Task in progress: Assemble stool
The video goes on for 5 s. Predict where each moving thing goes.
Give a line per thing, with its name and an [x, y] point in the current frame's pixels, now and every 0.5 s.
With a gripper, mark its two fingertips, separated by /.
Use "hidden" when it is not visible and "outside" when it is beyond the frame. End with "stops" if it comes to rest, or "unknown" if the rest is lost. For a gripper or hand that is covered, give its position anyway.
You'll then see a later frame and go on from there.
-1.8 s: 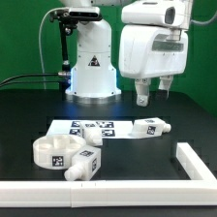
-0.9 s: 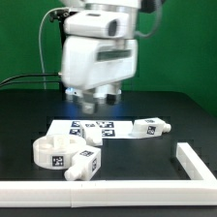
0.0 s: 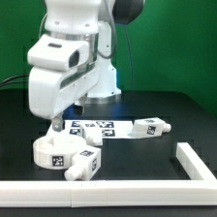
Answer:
round white stool seat: [60, 152] [60, 152] [60, 152] [60, 152] [60, 152] [57, 149] [70, 135] [104, 137] [109, 144] [131, 156] [148, 164]
gripper: [60, 128]/[76, 115] [57, 133]/[70, 119] [55, 138]/[60, 124] [57, 143]/[62, 129] [61, 149]/[66, 134] [61, 145]/[64, 138] [63, 126]/[67, 119] [108, 133]/[110, 125] [109, 140]/[110, 132] [129, 151]/[128, 142] [145, 157]/[143, 147]

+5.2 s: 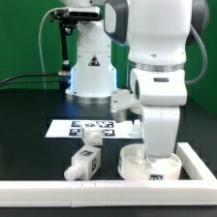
round white stool seat: [150, 165] [156, 168] [163, 171] stops
gripper: [150, 159]/[147, 150] [162, 167]/[159, 158] [164, 170]/[159, 154] [161, 145]/[157, 129] [155, 143]/[157, 129] [144, 139]/[159, 127] [139, 127]/[169, 121] [136, 131]/[170, 128] [133, 122]/[166, 125] [135, 119]/[159, 126] [134, 121]/[156, 128]

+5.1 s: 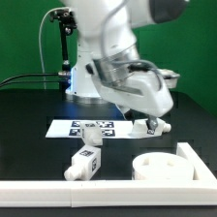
white stool leg: [150, 128] [150, 128] [150, 128] [152, 128] [151, 128] [150, 121] [148, 107] [140, 100] [142, 102] [150, 108] [159, 110]
gripper: [133, 121]/[153, 129] [127, 119]/[144, 127] [135, 120]/[150, 130] [138, 119]/[152, 130] [141, 119]/[153, 129] [144, 117]/[152, 122] [144, 103]/[154, 107] [131, 90]/[143, 91] [133, 96]/[147, 96] [145, 99]/[163, 99] [146, 99]/[165, 98]

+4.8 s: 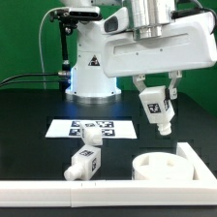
white stool leg: [158, 108] [162, 111] [157, 113] [157, 119] [156, 126] [165, 127] [173, 129] [182, 131] [190, 133] [193, 137] [188, 143]
gripper: [150, 100]/[168, 99] [149, 103]/[171, 101] [145, 104]/[167, 102] [135, 105]/[158, 103] [142, 117]/[164, 115] [143, 119]/[164, 117] [157, 120]/[177, 118] [167, 126]/[187, 124] [165, 127]/[186, 124] [181, 131]/[202, 129] [173, 135]/[194, 132]

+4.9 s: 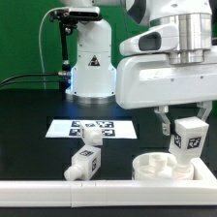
white stool leg: [188, 142] [188, 147] [189, 149] [190, 150] [192, 150] [192, 150] [192, 149] [187, 149] [183, 149] [180, 150] [179, 151]
gripper: [175, 134]/[195, 131] [175, 138]/[195, 135] [174, 140]/[194, 138] [175, 141]/[195, 138] [167, 142]/[203, 137] [176, 143]/[215, 138] [182, 140]/[206, 139] [180, 138]/[201, 141] [184, 138]/[201, 142] [180, 140]/[190, 146] [174, 140]/[198, 147]

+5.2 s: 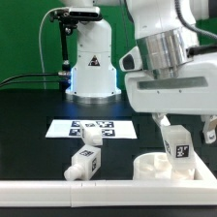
white stool leg: [179, 151] [179, 151] [180, 151] [179, 151] [178, 150] [178, 150] [179, 152] [180, 151] [184, 151] [185, 151] [184, 149]
gripper: [172, 138]/[204, 141] [165, 130]/[207, 126] [162, 125]/[202, 118] [166, 132]/[196, 123] [191, 143]/[193, 132] [189, 145]/[177, 133] [178, 146]/[171, 135] [173, 142]/[178, 136] [176, 141]/[193, 138] [174, 140]/[197, 139] [174, 137]/[197, 138]

